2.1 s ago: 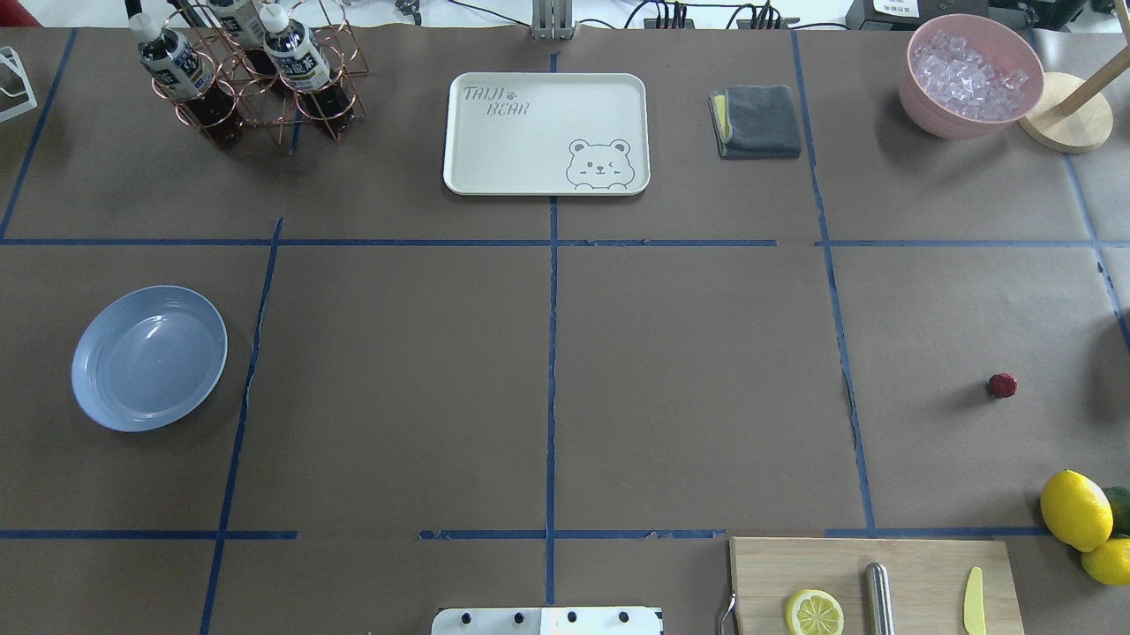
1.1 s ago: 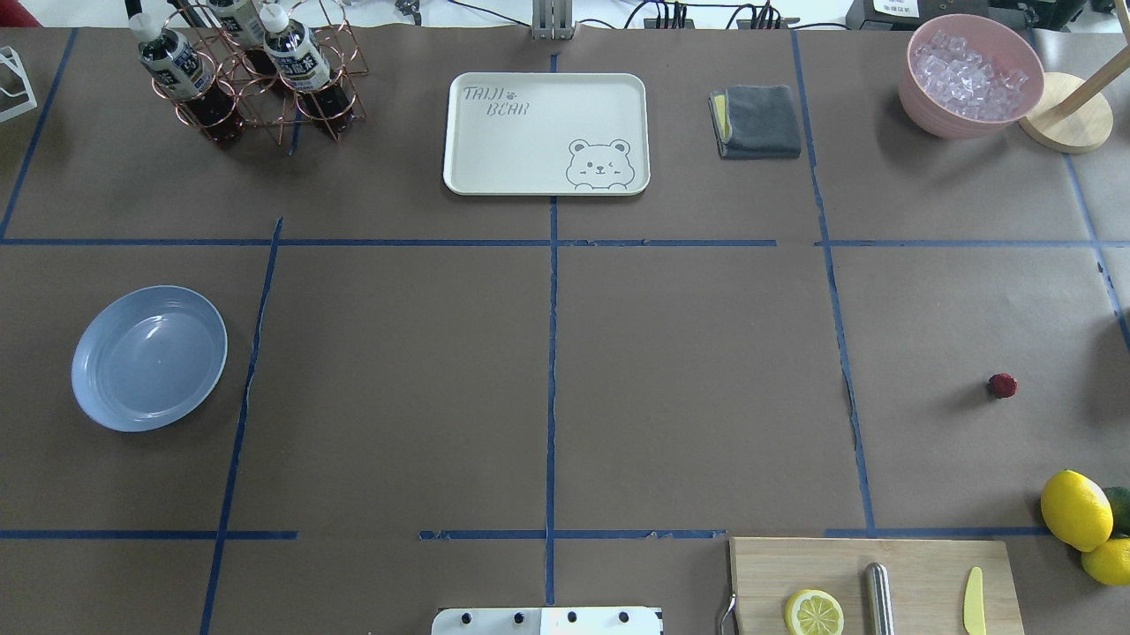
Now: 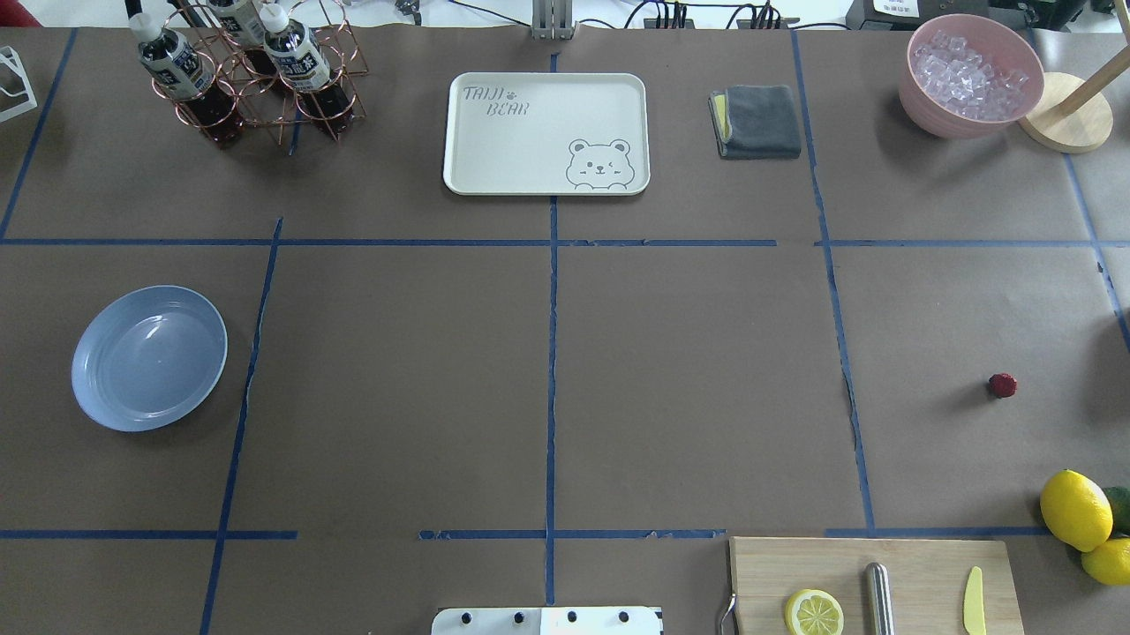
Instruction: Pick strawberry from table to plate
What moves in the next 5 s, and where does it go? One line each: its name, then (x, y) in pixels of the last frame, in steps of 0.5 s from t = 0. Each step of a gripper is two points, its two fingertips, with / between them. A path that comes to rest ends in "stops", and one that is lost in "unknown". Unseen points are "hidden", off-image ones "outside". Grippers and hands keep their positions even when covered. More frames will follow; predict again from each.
blue plate: (150, 358) (150, 358) (150, 358) (150, 358) (150, 358) (165, 357) (241, 352) (409, 344) (528, 347) (547, 365) (547, 367)
robot's left gripper: outside outside outside/(3, 306) (48, 338)/(75, 344) (67, 353)/(92, 360) (90, 354)/(92, 354) (161, 313)/(163, 314) (348, 285)/(350, 285) (465, 354)/(467, 354) (475, 366)/(480, 365) (455, 363)/(490, 361)

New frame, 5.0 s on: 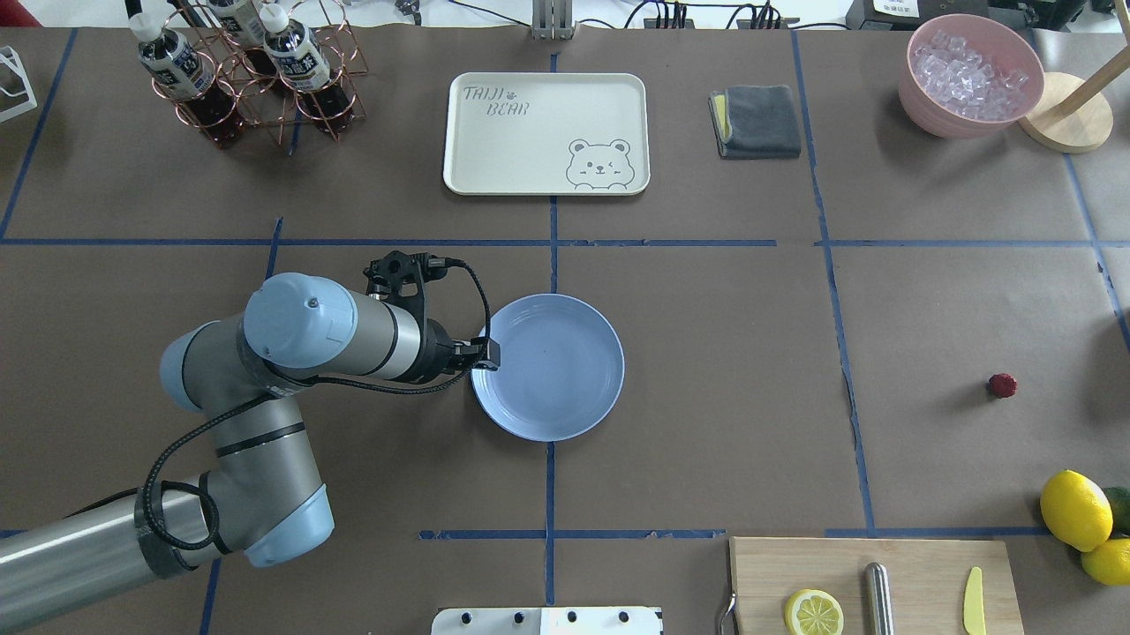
small red strawberry: (1001, 385) (1001, 385) (1001, 385) (1001, 385) (1001, 385) (1001, 385) hidden hidden hidden hidden (698, 323)
robot's left gripper: (459, 365)/(491, 362) (349, 274)/(413, 287) (111, 160)/(181, 175) outside outside outside outside outside outside outside outside
robot's right gripper: outside outside outside (1005, 263)/(1058, 248) (931, 331)/(990, 317) (945, 372)/(1003, 356) (966, 382)/(1022, 361) (972, 384)/(1011, 369) (971, 382)/(987, 375) (879, 339)/(897, 333) (679, 314)/(701, 311)

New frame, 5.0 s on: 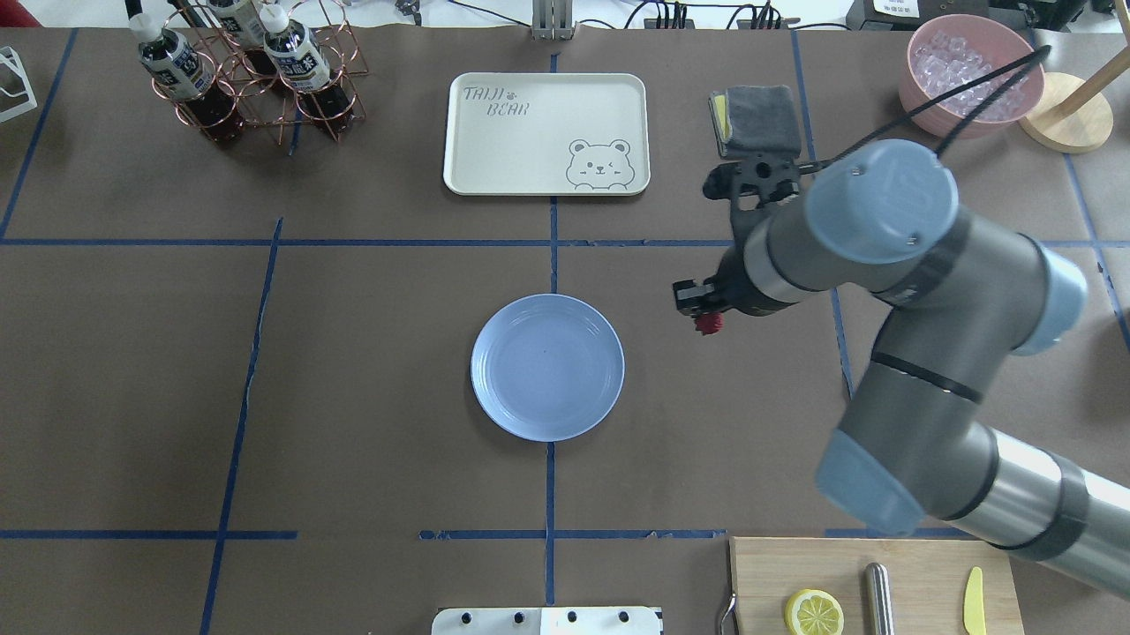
small red strawberry: (708, 321) (595, 340) (547, 356) hidden hidden hidden hidden (549, 362) stops
robot's right gripper: (694, 313)/(715, 310) (558, 335)/(580, 334) (522, 357)/(542, 356) (523, 362)/(543, 360) (525, 360)/(545, 359) (533, 359)/(553, 357) (516, 354)/(562, 351) (573, 291)/(643, 284) (820, 188)/(885, 164) (1102, 192)/outside outside

